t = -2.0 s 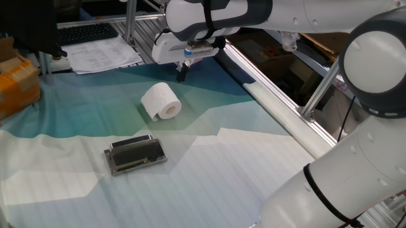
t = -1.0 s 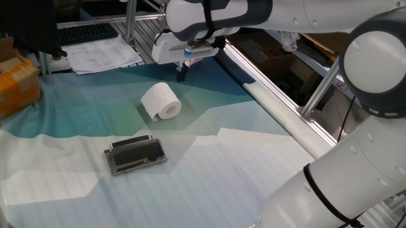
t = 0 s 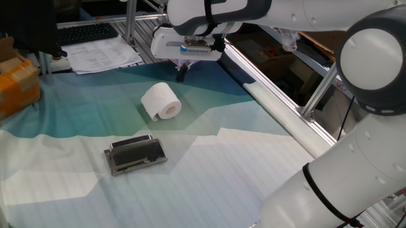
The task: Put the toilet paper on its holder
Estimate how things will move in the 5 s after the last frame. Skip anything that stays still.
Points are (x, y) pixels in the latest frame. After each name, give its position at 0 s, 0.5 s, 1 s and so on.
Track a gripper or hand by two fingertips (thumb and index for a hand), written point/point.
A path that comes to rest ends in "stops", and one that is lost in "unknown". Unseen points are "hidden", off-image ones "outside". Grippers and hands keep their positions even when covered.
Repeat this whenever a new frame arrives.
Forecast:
gripper: (180, 81)/(180, 81) (176, 77)/(176, 77) (174, 72)/(174, 72) (173, 72)/(173, 72) (173, 72)/(173, 72) (173, 72)/(173, 72) (174, 72)/(174, 72) (173, 74)/(173, 74) (171, 77)/(171, 77) (169, 80)/(169, 80) (168, 83)/(168, 83)

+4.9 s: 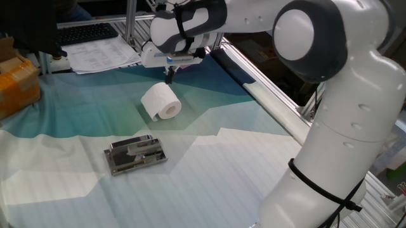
gripper: (168, 83)/(168, 83) (167, 87)/(167, 87) (167, 91)/(167, 91) (167, 91)/(167, 91) (167, 92)/(167, 92) (167, 92)/(167, 92) (167, 92)/(167, 92) (167, 92)/(167, 92) (177, 90)/(157, 93) (176, 93)/(157, 96) (176, 94)/(156, 98)

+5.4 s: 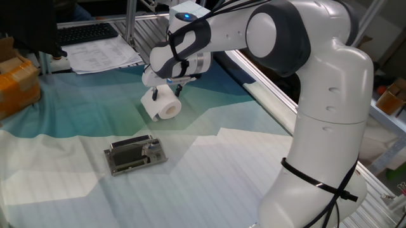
white toilet paper roll: (161, 101) (161, 102) (160, 102) (160, 102) (160, 103) (160, 103) (160, 103) (161, 101) (164, 97) (167, 98) (170, 102)
gripper: (175, 96)/(155, 100) (174, 98)/(155, 101) (174, 99)/(154, 102) (173, 99)/(153, 102) (173, 100)/(153, 102) (173, 100)/(153, 102) (171, 99)/(155, 102) (170, 99)/(156, 101) (173, 95)/(157, 94) (175, 95)/(159, 93) (180, 103)/(164, 98)

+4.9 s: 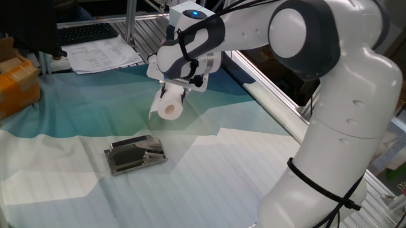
white toilet paper roll: (170, 102) (171, 104) (171, 107) (171, 108) (171, 108) (171, 108) (171, 109) (173, 114) (176, 120) (175, 121) (174, 123)
gripper: (179, 101)/(163, 98) (180, 106)/(164, 100) (181, 109)/(165, 103) (181, 110)/(165, 103) (181, 110)/(165, 103) (181, 110)/(166, 103) (181, 111)/(166, 104) (181, 115)/(167, 107) (185, 122)/(172, 113) (184, 125)/(173, 113) (183, 128)/(174, 115)

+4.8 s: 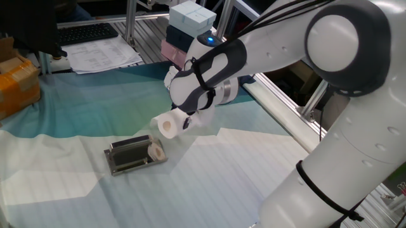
white toilet paper roll: (174, 122) (174, 125) (173, 127) (174, 128) (174, 129) (175, 130) (175, 130) (174, 129) (171, 127) (167, 127) (164, 128)
gripper: (184, 126)/(174, 114) (183, 131)/(175, 117) (182, 133)/(175, 118) (182, 133)/(175, 118) (184, 133)/(176, 120) (185, 134)/(176, 121) (185, 134)/(176, 121) (184, 133)/(174, 121) (181, 131)/(172, 118) (177, 131)/(168, 118) (174, 133)/(165, 120)

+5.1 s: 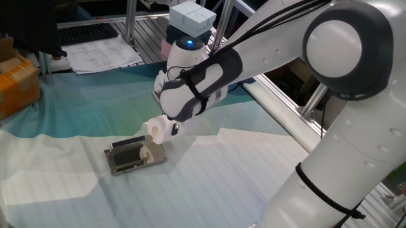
white toilet paper roll: (163, 128) (160, 127) (156, 129) (155, 131) (155, 131) (152, 132) (151, 132) (150, 133) stops
shiny metal toilet paper holder: (135, 155) (135, 155) (132, 156) (130, 157) (129, 157) (128, 158) (128, 158) (127, 157) (128, 155) (139, 150) (150, 145)
human hand: outside outside outside outside outside outside outside outside (110, 151)/(106, 158) (113, 149)/(108, 151) (116, 147)/(110, 144)
gripper: (173, 133)/(165, 120) (169, 130)/(160, 117) (164, 134)/(156, 121) (164, 135)/(156, 122) (167, 135)/(157, 122) (162, 136)/(156, 121) (161, 137)/(155, 122) (160, 139)/(153, 124) stops

